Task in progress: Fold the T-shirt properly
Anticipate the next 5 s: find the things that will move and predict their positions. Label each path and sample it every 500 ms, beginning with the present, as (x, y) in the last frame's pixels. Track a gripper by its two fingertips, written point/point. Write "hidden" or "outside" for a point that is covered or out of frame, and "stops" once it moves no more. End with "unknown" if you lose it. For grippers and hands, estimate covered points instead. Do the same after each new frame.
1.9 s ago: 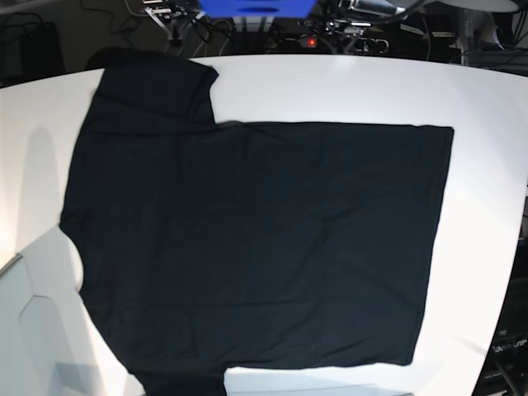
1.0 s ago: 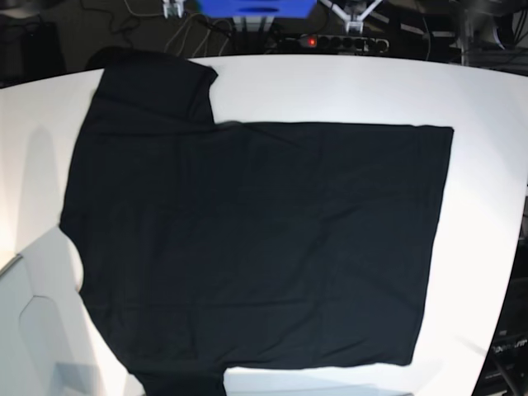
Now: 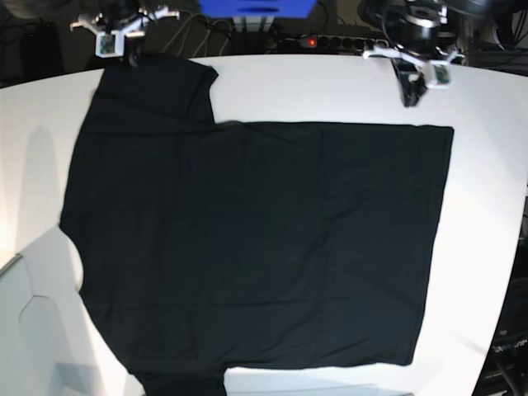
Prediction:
robot's left gripper: (406, 98)/(402, 98) (456, 126)/(438, 132) (468, 129)/(452, 137) (461, 129)/(446, 137) (450, 130)/(445, 133) (447, 131)/(446, 131) (447, 135)/(447, 136) stops
robot's right gripper: (138, 62)/(132, 62) (141, 80)/(122, 81) (139, 84)/(121, 85) (140, 83)/(121, 84) (113, 87)/(94, 87) (105, 108)/(83, 106) (107, 110)/(86, 107) (108, 107)/(87, 105) (109, 105)/(88, 103) (102, 104)/(100, 104) (86, 130)/(84, 129)

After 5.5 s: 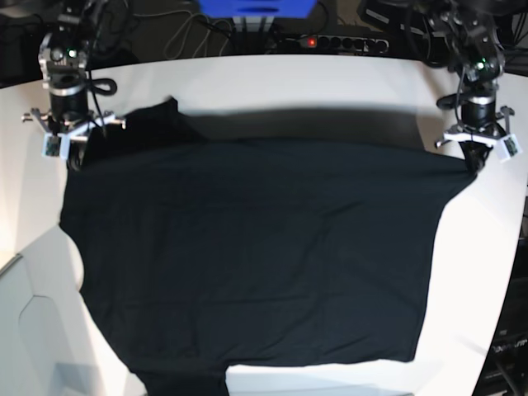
black T-shirt: (246, 250) (247, 279) (248, 283) (248, 285) (248, 285) (248, 285) (248, 285) (248, 284) (248, 284) (248, 280) (248, 290)
robot's left gripper: (473, 164)/(472, 165) (478, 208)/(478, 208) (465, 234)/(464, 234) (468, 245)/(467, 246) (454, 250)/(451, 251) (471, 226)/(457, 234) (453, 212)/(441, 220) (445, 210)/(441, 213) (443, 208)/(442, 209) (444, 204)/(443, 204) (463, 233)/(462, 233)
robot's right gripper: (81, 165)/(79, 165) (82, 231)/(80, 230) (97, 280)/(95, 280) (101, 280)/(100, 280) (104, 279)/(101, 279) (117, 271)/(92, 271) (117, 252)/(91, 253) (82, 239)/(58, 236) (80, 219)/(58, 214) (76, 211)/(73, 210) (57, 256)/(53, 256)

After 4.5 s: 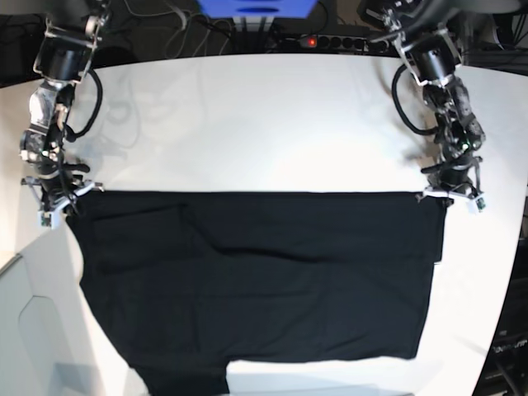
black T-shirt: (248, 280) (248, 290) (248, 297) (249, 283) (253, 276) (255, 253) (257, 218) (258, 202) (258, 193) stops
robot's left gripper: (444, 204)/(443, 204) (463, 233)/(462, 233) (460, 252)/(459, 253) (467, 241)/(466, 241) (483, 215)/(482, 216) (481, 184)/(480, 185) (464, 130)/(462, 130) (458, 106)/(456, 106) (454, 96)/(452, 97) (457, 95)/(455, 95) (488, 105)/(465, 108)
robot's right gripper: (76, 211)/(73, 210) (57, 256)/(53, 256) (56, 286)/(53, 286) (60, 266)/(57, 266) (49, 265)/(46, 266) (59, 206)/(56, 207) (69, 155)/(66, 156) (78, 116)/(74, 117) (78, 104)/(75, 105) (78, 104)/(74, 105) (64, 134)/(45, 137)

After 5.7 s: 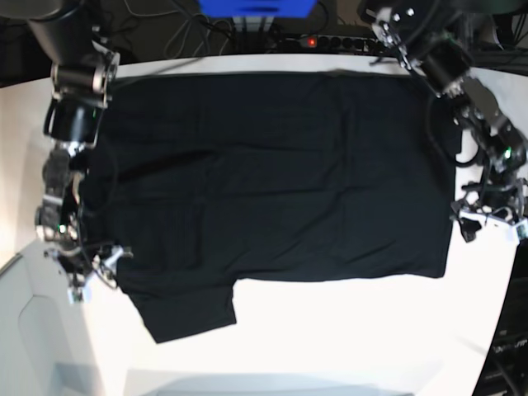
black T-shirt: (257, 189) (257, 189) (257, 189) (257, 189) (258, 188) (258, 182) (258, 178) stops
robot's left gripper: (492, 222)/(466, 235) (462, 251)/(437, 261) (460, 255)/(437, 267) (452, 247)/(429, 258) (444, 249)/(443, 249) (447, 231)/(446, 231) (445, 209)/(444, 209) (457, 219)/(445, 223) (468, 229)/(448, 241) (448, 242)/(427, 252) (439, 244)/(437, 245)
robot's right gripper: (115, 272)/(94, 272) (122, 277)/(103, 276) (126, 275)/(115, 274) (123, 272)/(121, 272) (122, 272)/(120, 272) (115, 250)/(113, 251) (114, 240)/(112, 240) (114, 237)/(113, 237) (115, 237)/(113, 237) (115, 242)/(113, 243) (114, 252)/(112, 252)

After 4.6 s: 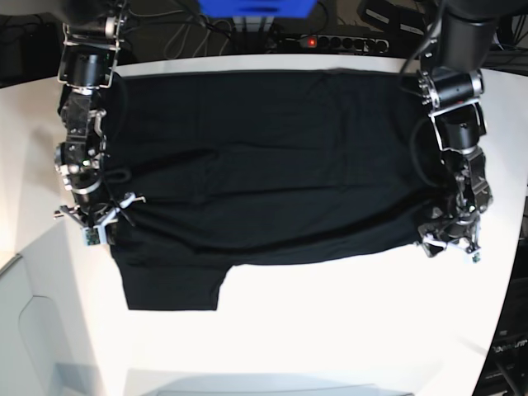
black T-shirt: (258, 176) (258, 177) (261, 177) (267, 172) (264, 156) (260, 139) (259, 133) stops
robot's left gripper: (448, 242)/(428, 251) (438, 244)/(437, 244) (445, 252)/(444, 253) (472, 273)/(470, 273) (478, 222)/(476, 223) (491, 180)/(490, 180) (488, 155)/(487, 155) (480, 143)/(478, 143) (475, 138)/(474, 138) (462, 120)/(460, 122) (465, 118)/(456, 125)
robot's right gripper: (115, 242)/(113, 243) (114, 250)/(112, 250) (112, 257)/(110, 257) (94, 275)/(92, 275) (96, 229)/(94, 230) (93, 195)/(90, 196) (89, 161)/(87, 162) (91, 155)/(89, 155) (91, 161)/(89, 162) (96, 162)/(81, 166) (105, 219)/(88, 224)

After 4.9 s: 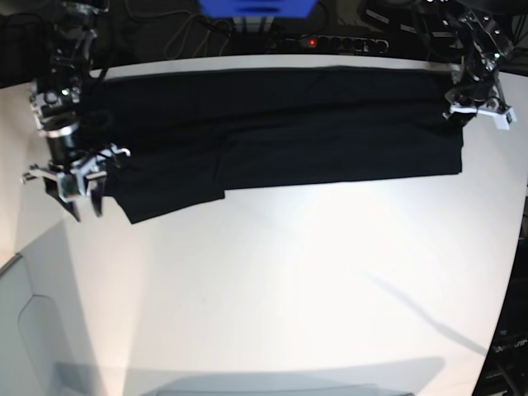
robot's left gripper: (465, 118)/(457, 125) (465, 118)/(457, 125) (466, 119)/(457, 126) (468, 123)/(459, 130) (473, 132)/(464, 139) (477, 134)/(467, 141) (481, 138)/(471, 146) (485, 129)/(464, 144) (461, 127)/(440, 141) (457, 119)/(441, 130) (450, 132)/(448, 133)
robot's right gripper: (98, 210)/(80, 215) (140, 221)/(124, 227) (133, 218)/(127, 220) (113, 216)/(111, 217) (90, 149)/(89, 149) (94, 133)/(92, 133) (74, 137)/(54, 139) (110, 130)/(91, 136) (132, 121)/(113, 126) stops

